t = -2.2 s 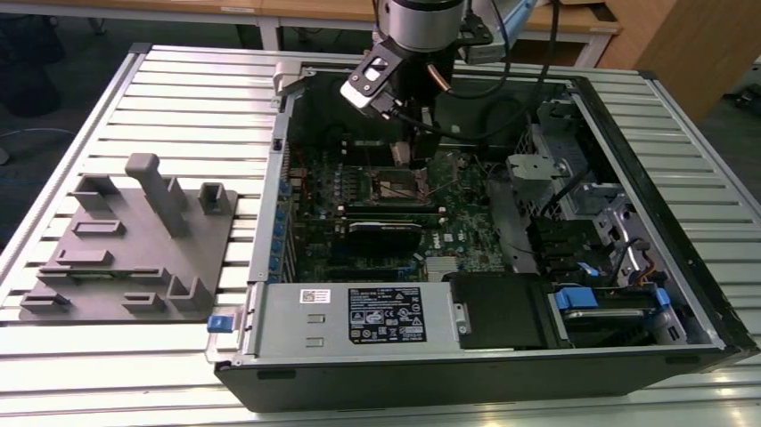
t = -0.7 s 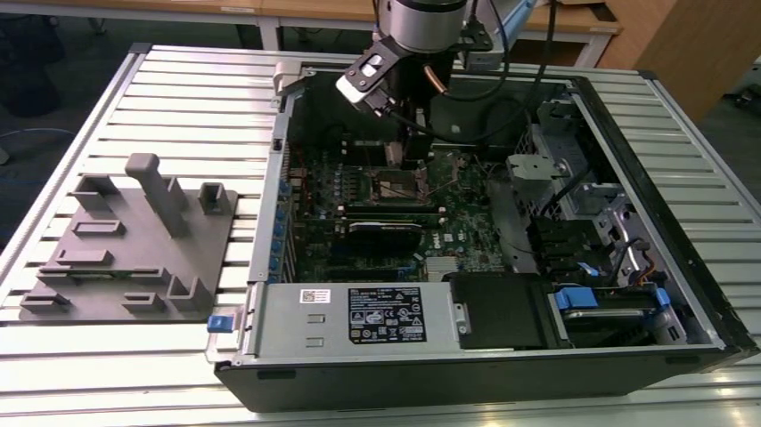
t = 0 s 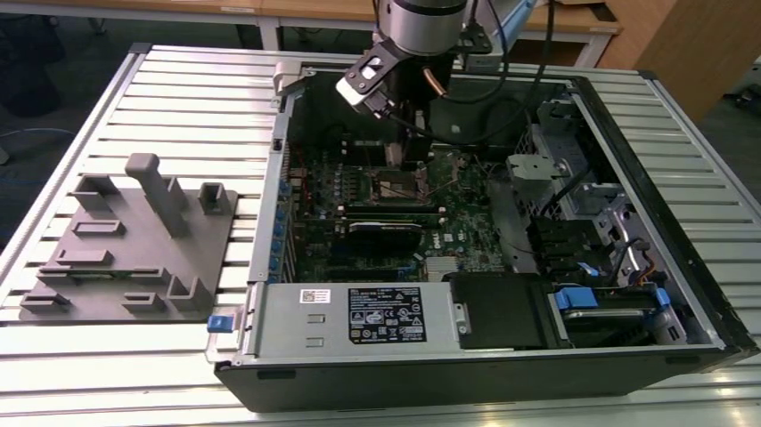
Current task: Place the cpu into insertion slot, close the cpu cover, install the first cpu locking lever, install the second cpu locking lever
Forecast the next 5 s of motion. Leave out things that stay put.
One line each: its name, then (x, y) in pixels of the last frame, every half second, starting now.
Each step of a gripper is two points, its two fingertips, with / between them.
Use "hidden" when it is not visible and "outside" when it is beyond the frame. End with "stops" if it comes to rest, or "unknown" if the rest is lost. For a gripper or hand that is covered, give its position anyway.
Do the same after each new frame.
silver CPU chip: (402, 153) (402, 155) (402, 157) (401, 159) (401, 161) (401, 162) (401, 164) stops
gripper: (407, 171)/(404, 148) (407, 173)/(404, 150) (407, 175)/(404, 152) (406, 176)/(403, 154) (406, 179)/(403, 157) (406, 180)/(403, 157) (405, 181)/(402, 159) stops

